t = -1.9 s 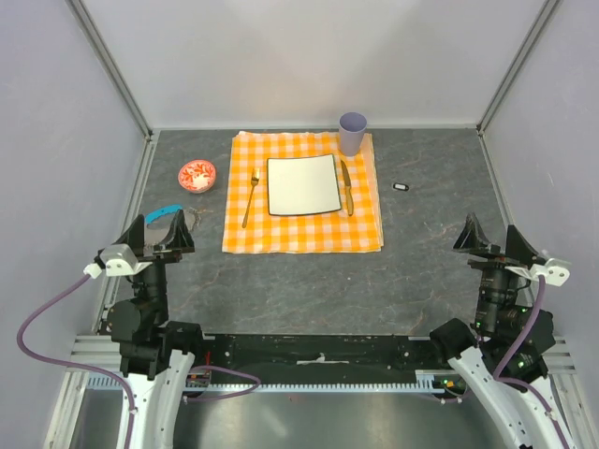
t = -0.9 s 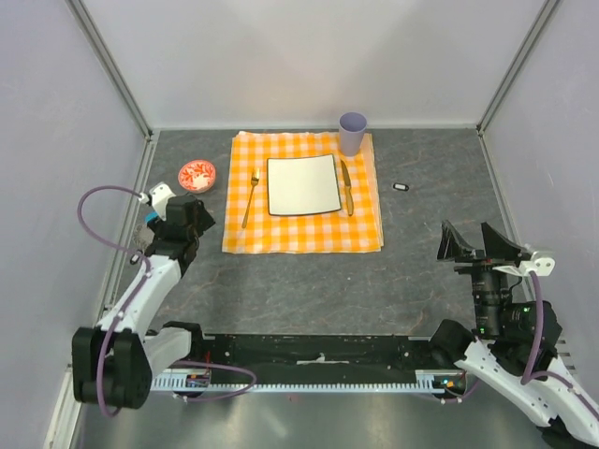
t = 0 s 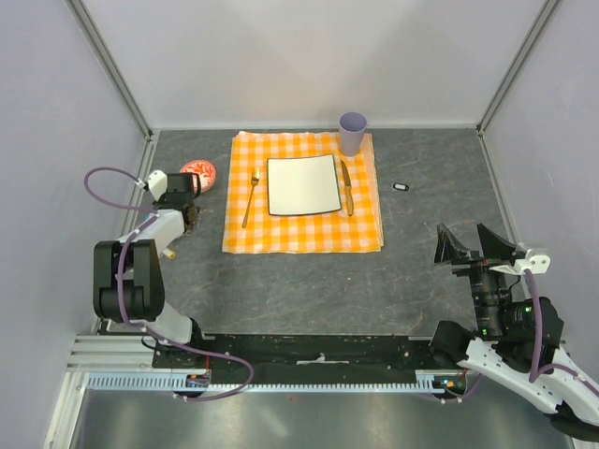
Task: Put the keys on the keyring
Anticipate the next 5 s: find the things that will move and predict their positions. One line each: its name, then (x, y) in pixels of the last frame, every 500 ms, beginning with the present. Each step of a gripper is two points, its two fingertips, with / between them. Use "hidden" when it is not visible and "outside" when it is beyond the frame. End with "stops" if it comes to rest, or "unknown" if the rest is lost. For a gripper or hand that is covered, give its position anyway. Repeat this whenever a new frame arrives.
metal keyring holder with blue handle: (168, 224) (168, 224) (168, 223) (167, 221) (208, 226) (276, 256) (323, 298) (328, 297) (323, 306) (321, 311) (321, 311)
robot's left gripper: (179, 219)/(185, 213) (184, 225)/(189, 221) (189, 229)/(189, 229) (178, 212)/(178, 212) (186, 206)/(186, 206) (261, 249)/(261, 249) (297, 279)/(297, 279) (306, 268)/(306, 268) (294, 292)/(296, 291) (285, 277)/(300, 272) (282, 284)/(294, 287)
robot's right gripper: (440, 223)/(477, 222) (439, 223)/(477, 222) (439, 223)/(476, 222) (438, 223)/(476, 221) (404, 222)/(440, 211) (343, 250)/(373, 230) (328, 280)/(350, 256) (318, 278)/(335, 261) (318, 278)/(336, 262) (322, 278)/(339, 266) (325, 284)/(340, 272)

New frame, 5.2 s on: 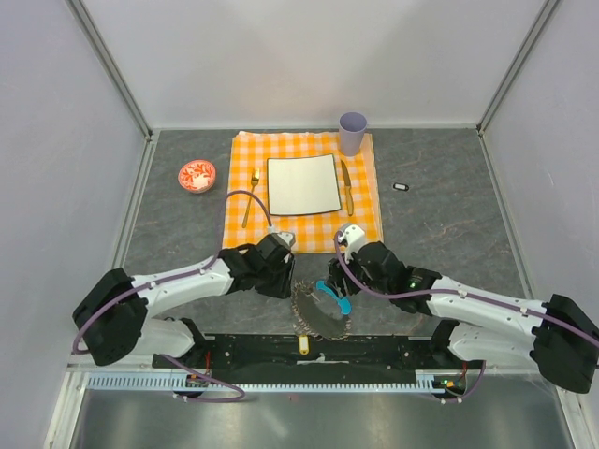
metal keyring holder with blue handle: (321, 311) (322, 310) (329, 309) (330, 308) (331, 302) stops
robot's left gripper: (278, 292)/(289, 295) (286, 300)/(294, 302) (295, 297)/(302, 299) (295, 295)/(302, 296) (293, 283)/(302, 284) (293, 273)/(303, 276) (296, 270)/(303, 275) (305, 275)/(308, 278) (305, 278)/(305, 278) (299, 286)/(303, 288) (297, 275)/(305, 280)
robot's right gripper: (326, 282)/(341, 269) (327, 278)/(343, 266) (333, 294)/(348, 284) (342, 294)/(351, 288) (347, 281)/(352, 279) stops

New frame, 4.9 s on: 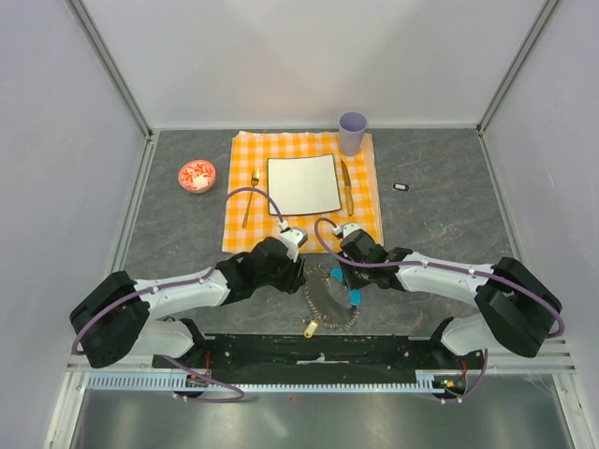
metal keyring holder with blue handle: (331, 297) (331, 297) (331, 297) (331, 297) (331, 297) (331, 297) (331, 297) (330, 295) (328, 284) (320, 263) (329, 262)
robot's left gripper: (296, 275)/(304, 280) (301, 275)/(307, 279) (300, 277)/(308, 282) (304, 274)/(312, 280) (302, 278)/(306, 281) (304, 278)/(307, 280) (305, 279)/(305, 279) (304, 277)/(304, 277) (315, 262)/(315, 262) (323, 246)/(323, 246) (332, 246)/(332, 246)
robot's right gripper: (346, 281)/(352, 278) (346, 281)/(351, 279) (346, 281)/(351, 279) (346, 281)/(351, 279) (346, 281)/(351, 279) (345, 281)/(351, 279) (345, 281)/(350, 279) (344, 280)/(349, 278) (341, 272)/(354, 267) (348, 252)/(361, 241) (333, 256)/(339, 245)

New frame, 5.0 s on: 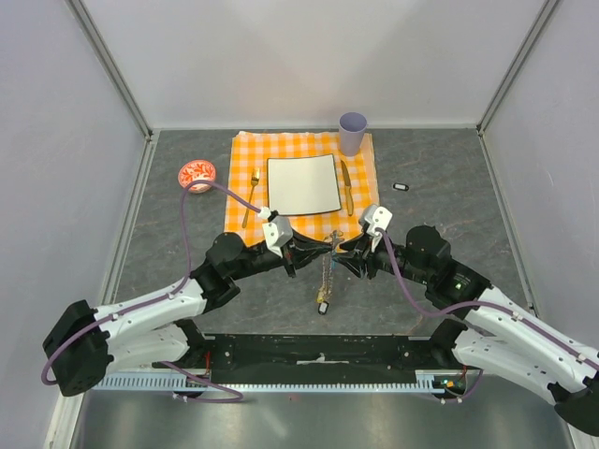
metal keyring holder with blue handle: (329, 262) (329, 264) (326, 260) (327, 264) (327, 265) (327, 265) (330, 258) (339, 245) (340, 264) (330, 266) (330, 266)
robot's left gripper: (332, 246)/(332, 246) (331, 249)/(331, 249) (329, 249)/(329, 249) (329, 248)/(329, 248) (330, 251)/(330, 251) (331, 253)/(331, 253) (325, 247)/(328, 256) (317, 239)/(326, 260) (316, 246)/(323, 266) (326, 265)/(327, 272) (328, 260)/(329, 267)
robot's right gripper: (333, 256)/(339, 245) (329, 252)/(331, 244) (330, 252)/(332, 245) (331, 256)/(332, 249) (330, 257)/(332, 251) (331, 255)/(331, 255) (335, 246)/(335, 246) (347, 241)/(347, 241) (342, 255)/(342, 255) (337, 260)/(337, 260) (336, 259)/(336, 259)

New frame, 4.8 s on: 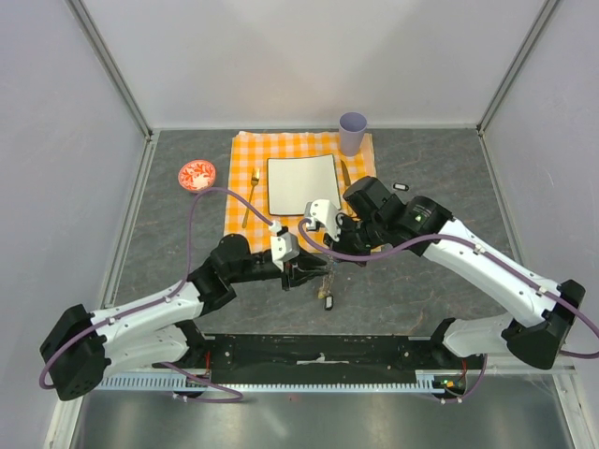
metal keyring holder with blue handle: (330, 265) (330, 268) (328, 271) (327, 274) (326, 273) (314, 270) (316, 277) stops
robot's left gripper: (327, 264)/(329, 270) (328, 258)/(330, 266) (332, 261)/(333, 269) (334, 266)/(334, 266) (333, 260)/(333, 260) (320, 262)/(320, 262) (317, 264)/(317, 264) (316, 265)/(316, 265) (315, 264)/(315, 264) (316, 262)/(316, 262) (317, 259)/(317, 259)
robot's right gripper: (336, 259)/(336, 259) (337, 261)/(337, 261) (335, 263)/(335, 263) (335, 265)/(335, 265) (335, 260)/(336, 256) (346, 251)/(363, 222) (379, 204)/(407, 200) (389, 188)/(403, 183) (399, 178)/(407, 172) (396, 190)/(401, 184) (394, 186)/(397, 182)

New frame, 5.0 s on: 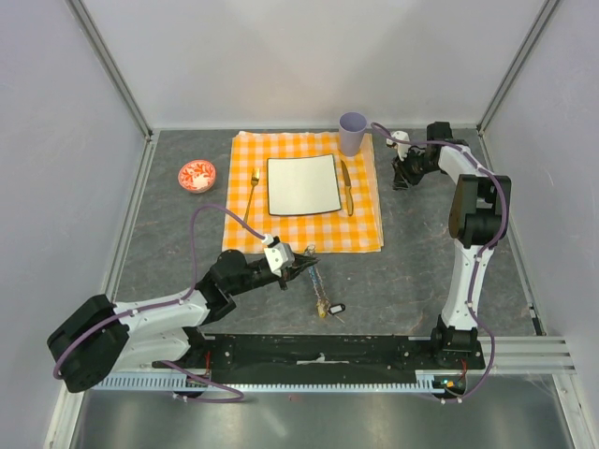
key with black tag: (401, 187) (399, 187) (395, 187) (381, 186) (368, 202) (360, 239) (349, 264) (341, 266) (337, 265) stops
robot's right gripper: (394, 186)/(397, 182) (393, 185)/(395, 183) (392, 184)/(392, 184) (387, 171)/(387, 171) (369, 194)/(369, 194) (365, 230)/(365, 230) (347, 259)/(347, 259) (341, 257)/(341, 257) (338, 259)/(338, 259) stops

